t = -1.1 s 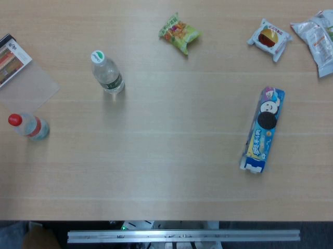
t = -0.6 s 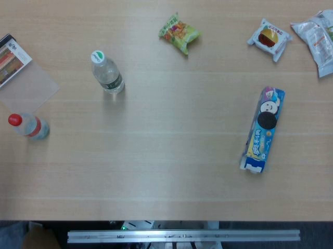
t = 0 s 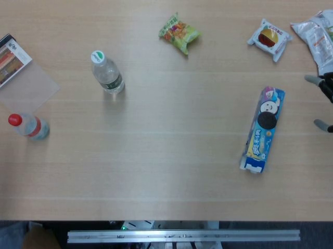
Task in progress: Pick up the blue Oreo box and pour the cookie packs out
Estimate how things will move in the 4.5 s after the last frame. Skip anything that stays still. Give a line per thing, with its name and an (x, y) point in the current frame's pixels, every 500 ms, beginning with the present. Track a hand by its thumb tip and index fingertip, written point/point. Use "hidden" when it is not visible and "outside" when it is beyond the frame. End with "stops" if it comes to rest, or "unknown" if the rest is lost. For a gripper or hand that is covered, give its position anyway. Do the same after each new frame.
blue Oreo box: (263, 130) (263, 130) (263, 130) (262, 128) (258, 118) (262, 93) (272, 74) (274, 71) (253, 93) (233, 108)
five-fingered robot hand: (315, 122)/(306, 77) (296, 125)/(276, 89) (280, 126)/(256, 98) (269, 125)/(247, 103) (264, 117)/(248, 99) (267, 96)/(249, 76) (276, 81)/(256, 59) (277, 77)/(257, 55) (255, 96)/(241, 71) (233, 100)/(228, 70)

